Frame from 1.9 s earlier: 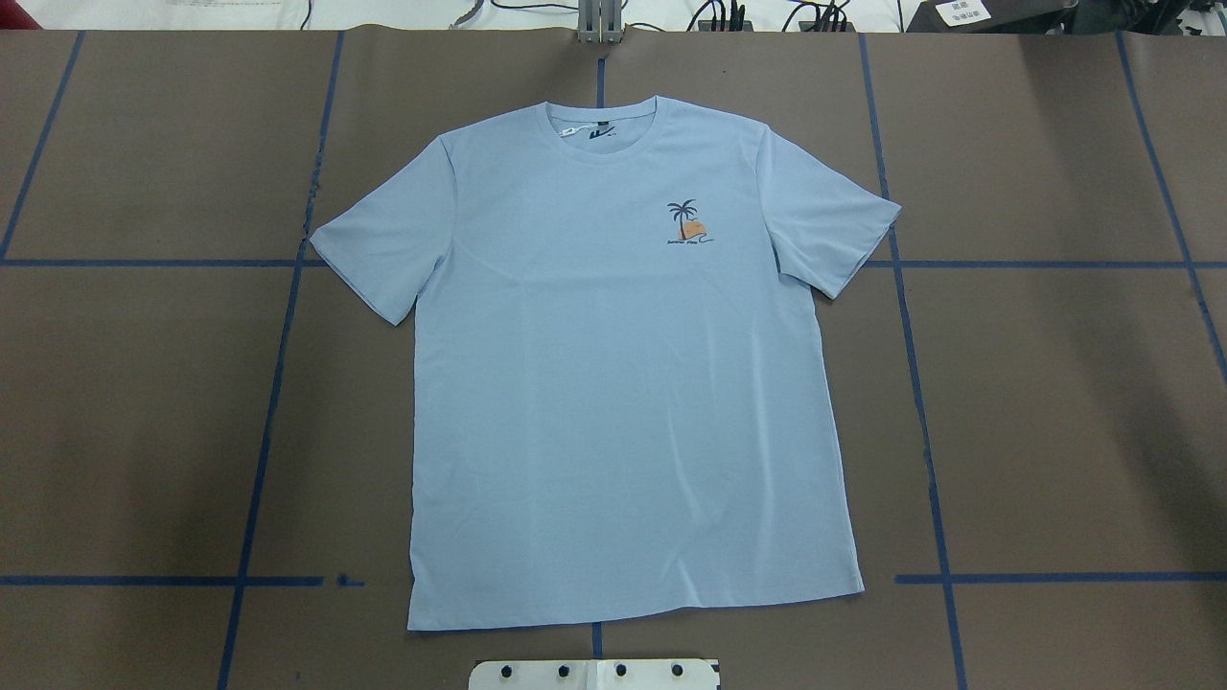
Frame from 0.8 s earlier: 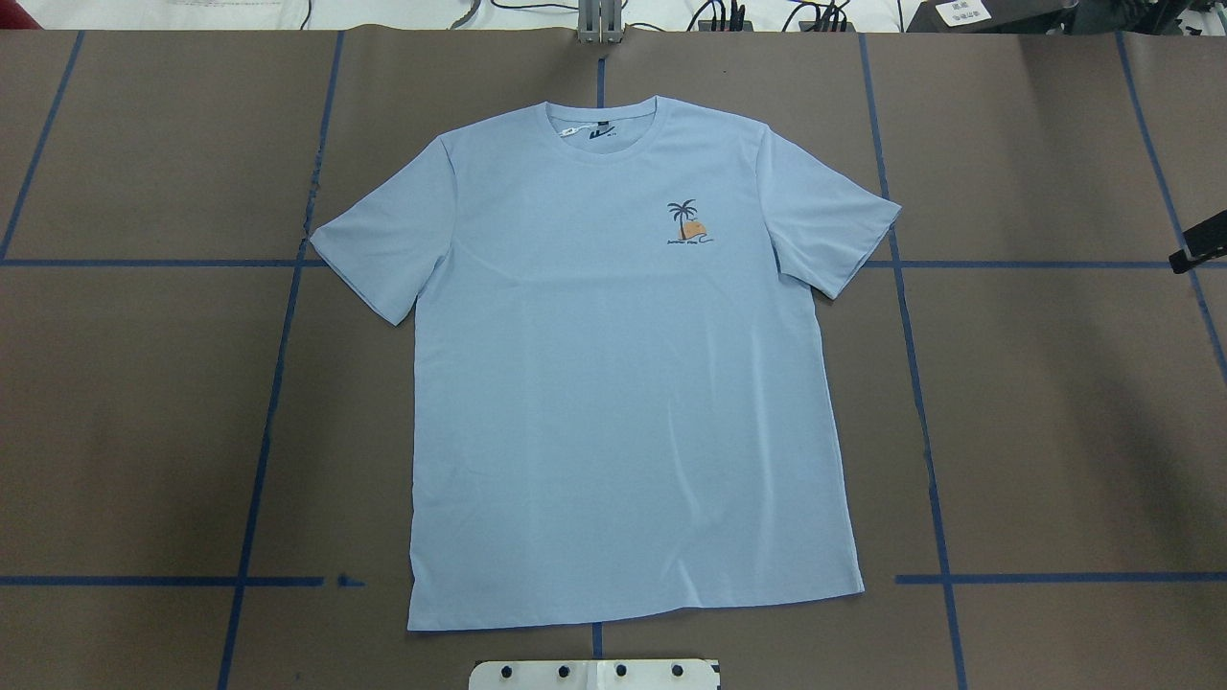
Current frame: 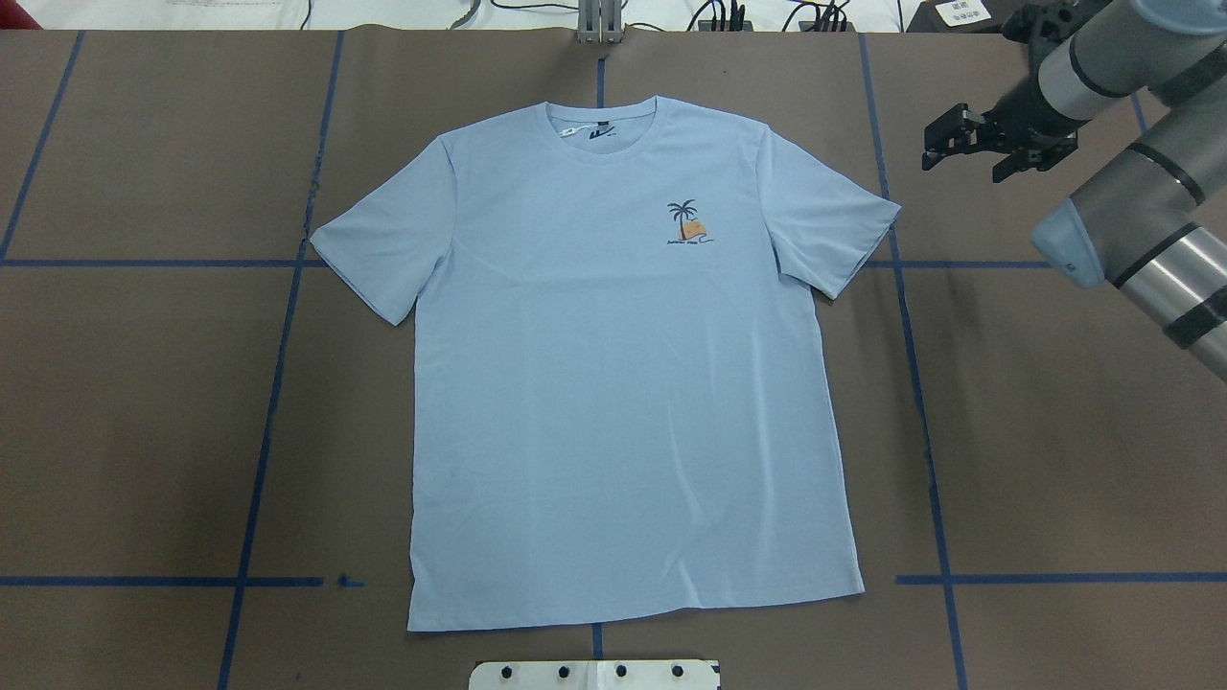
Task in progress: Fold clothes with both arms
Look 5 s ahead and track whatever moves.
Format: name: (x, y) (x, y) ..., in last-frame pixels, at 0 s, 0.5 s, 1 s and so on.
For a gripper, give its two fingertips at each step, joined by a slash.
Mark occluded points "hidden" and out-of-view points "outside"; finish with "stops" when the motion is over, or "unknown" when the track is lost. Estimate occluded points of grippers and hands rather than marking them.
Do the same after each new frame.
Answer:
robot's left gripper: outside outside outside outside outside outside outside (48, 163)/(114, 168) (204, 197)/(267, 182) (282, 245)/(336, 227) (300, 249)/(344, 237)
robot's right gripper: (925, 166)/(990, 177) (873, 173)/(926, 187) (867, 200)/(904, 209) (885, 206)/(885, 206) (857, 194)/(857, 194) (736, 183)/(737, 184) (652, 197)/(678, 207) (617, 187)/(679, 210) (652, 206)/(715, 229) (660, 209)/(723, 233) (662, 209)/(726, 233)

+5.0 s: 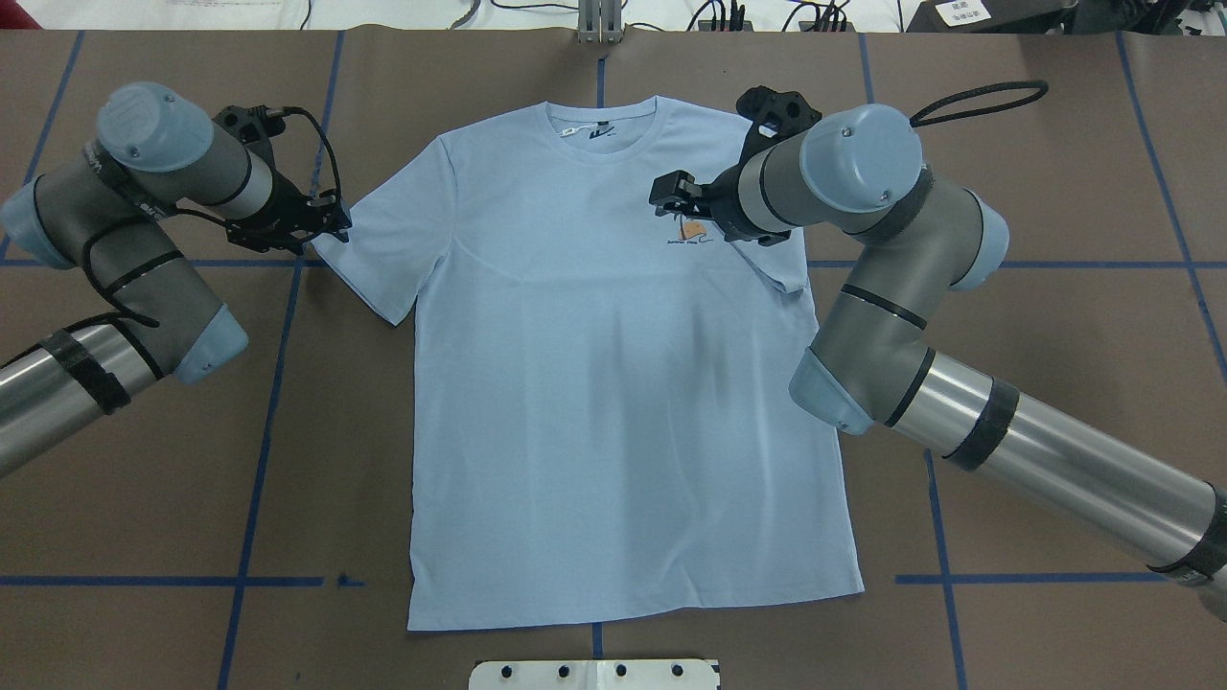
robot's left gripper: (300, 249)/(344, 237) (325, 245)/(329, 244) (361, 224)/(362, 224) (430, 221)/(431, 220) (472, 201)/(473, 200) (498, 202)/(510, 197) (475, 240)/(530, 218) (405, 286)/(470, 259) (400, 310)/(467, 279) (409, 326)/(476, 293) (410, 329)/(477, 296)
robot's right gripper: (662, 209)/(726, 233) (664, 210)/(727, 233) (669, 211)/(732, 235) (677, 214)/(740, 237) (683, 216)/(745, 239) (690, 218)/(753, 242) (698, 225)/(761, 252) (743, 382)/(810, 413) (780, 514)/(846, 548) (812, 557)/(874, 588) (834, 570)/(879, 592)

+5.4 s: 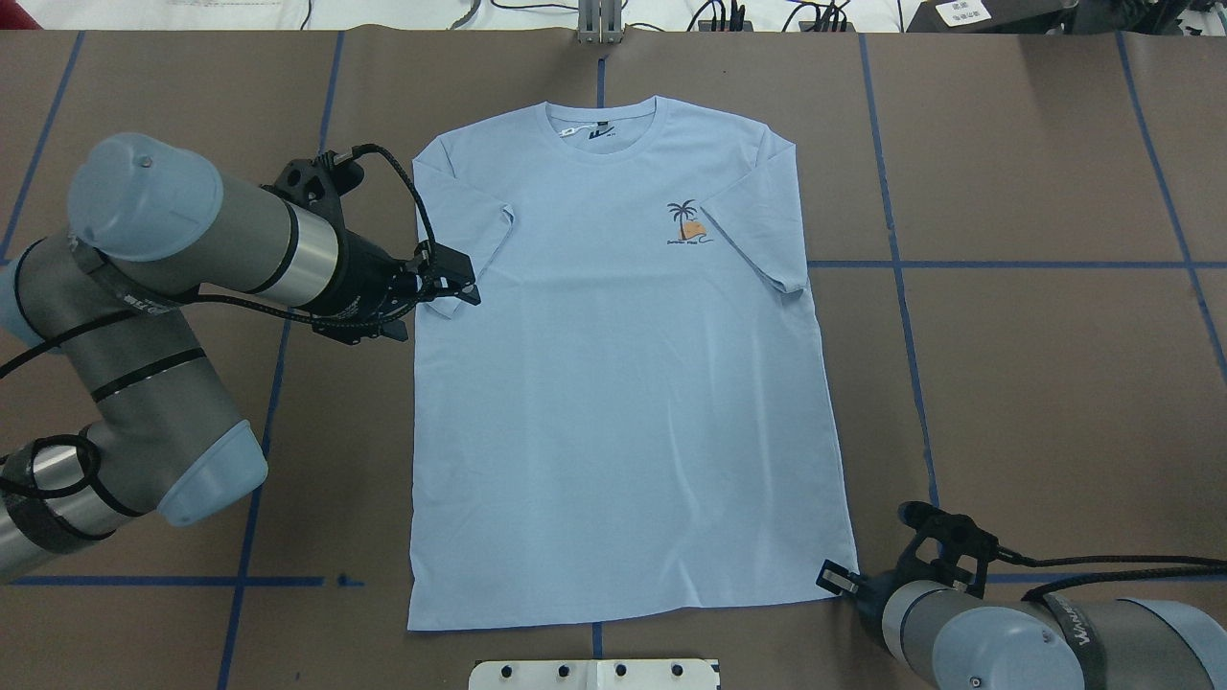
light blue T-shirt: (619, 368) (619, 368) (617, 368) (619, 377) (619, 380) (619, 380) (619, 380) (619, 383) (619, 382) (618, 327) (614, 275)
robot's left gripper: (409, 329)/(475, 297) (420, 350)/(487, 318) (447, 514)/(518, 484) (381, 612)/(455, 577) (371, 633)/(439, 602) (374, 636)/(432, 609) (390, 629)/(417, 616) (409, 623)/(410, 623) (406, 632)/(406, 632) (431, 449)/(431, 448) (404, 250)/(404, 249)
robot's right gripper: (836, 577)/(868, 594) (844, 586)/(845, 587) (838, 592)/(839, 593) (834, 614)/(835, 614) (840, 617)/(841, 618) (842, 617)/(844, 618) (842, 617)/(843, 618) (841, 617)/(842, 618) (853, 603)/(855, 603) (829, 448)/(830, 449) (811, 245)/(812, 246)

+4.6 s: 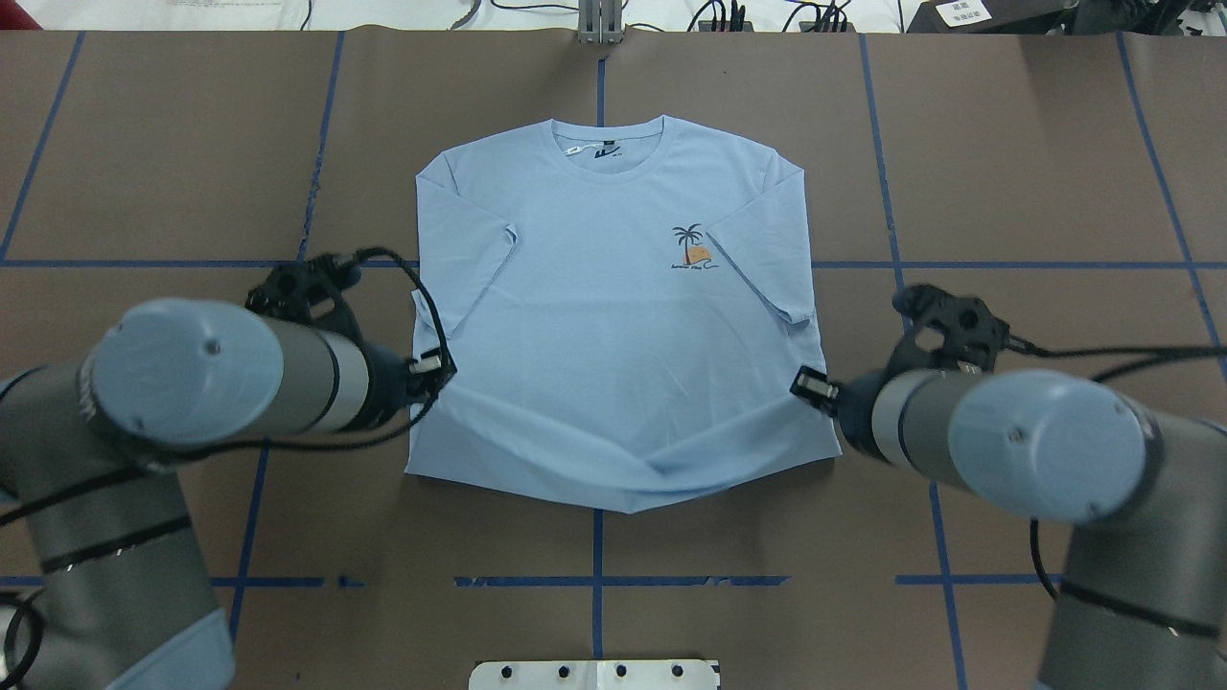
light blue T-shirt: (617, 316) (612, 270) (604, 247) stops
robot's left gripper: (429, 401)/(430, 401) (399, 225)/(400, 224) (392, 146)/(392, 145) (403, 128)/(404, 127) (406, 130)/(407, 130) (404, 132)/(417, 125) (395, 128)/(416, 117) (389, 134)/(410, 123) stops
robot's right gripper: (822, 407)/(823, 408) (808, 218)/(809, 218) (787, 144)/(788, 145) (792, 138)/(794, 138) (797, 139)/(799, 139) (788, 145)/(801, 147) (792, 174)/(814, 179) (781, 266)/(814, 280) (779, 298)/(813, 312) (783, 301)/(817, 316) (791, 300)/(823, 314)

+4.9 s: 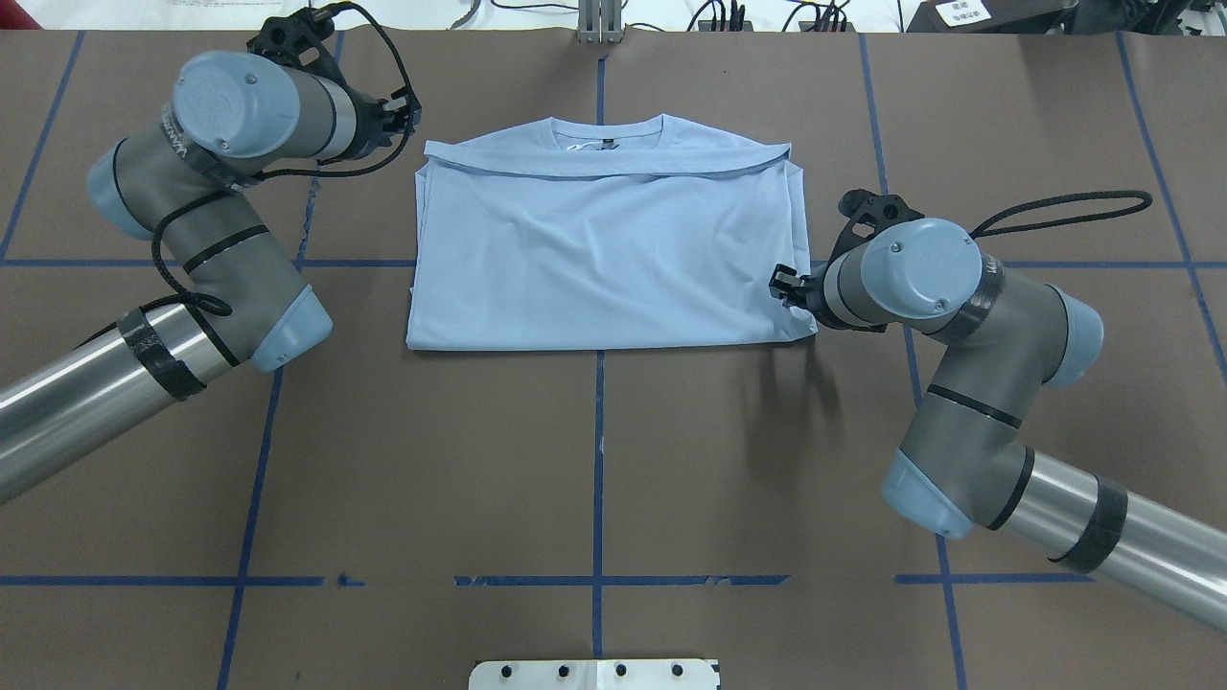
light blue T-shirt: (608, 240) (608, 240) (616, 248) (629, 259) (691, 330) (760, 487) (762, 493) (763, 496) (763, 496) (763, 496) (741, 483)
robot's left gripper: (387, 138)/(408, 127) (387, 139)/(408, 127) (387, 138)/(408, 127) (388, 138)/(410, 126) (397, 133)/(419, 121) (438, 154)/(462, 140) (453, 271)/(481, 250) (481, 416)/(521, 389) (507, 449)/(546, 425) (515, 446)/(544, 428) (514, 422)/(515, 421)
robot's right gripper: (789, 301)/(822, 314) (800, 306)/(810, 310) (810, 312)/(810, 312) (847, 344)/(847, 344) (899, 471)/(899, 471) outside outside (837, 500)/(913, 545) (828, 420)/(898, 463) stops

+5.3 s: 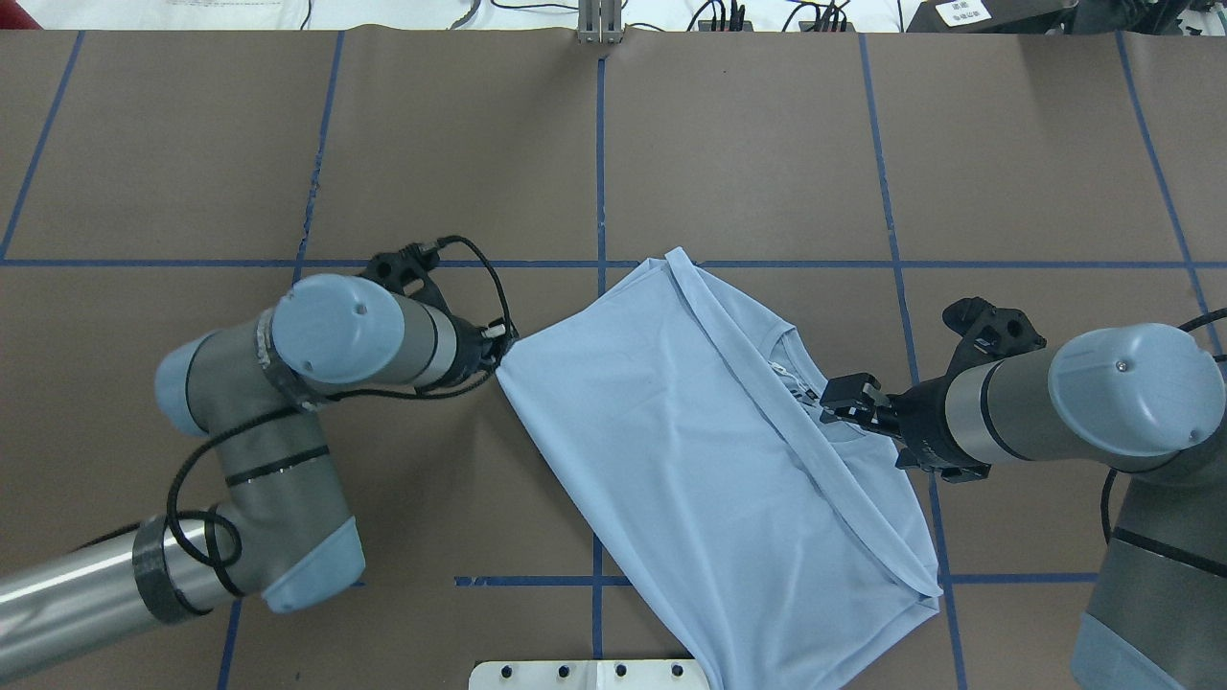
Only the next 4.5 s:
light blue T-shirt: (725, 473) (677, 414) (630, 354) (606, 324) stops
robot's left gripper: (494, 364)/(495, 364) (493, 185)/(494, 184) (500, 113)/(503, 112) (480, 151)/(512, 131) (456, 168)/(488, 148) stops
robot's right gripper: (826, 416)/(896, 458) (799, 404)/(868, 446) (767, 389)/(834, 431) (703, 409)/(772, 435) (678, 435)/(752, 438) (673, 444)/(745, 435) (683, 455)/(754, 439) (677, 457)/(748, 440) (678, 462)/(748, 445) (756, 455)/(825, 431)

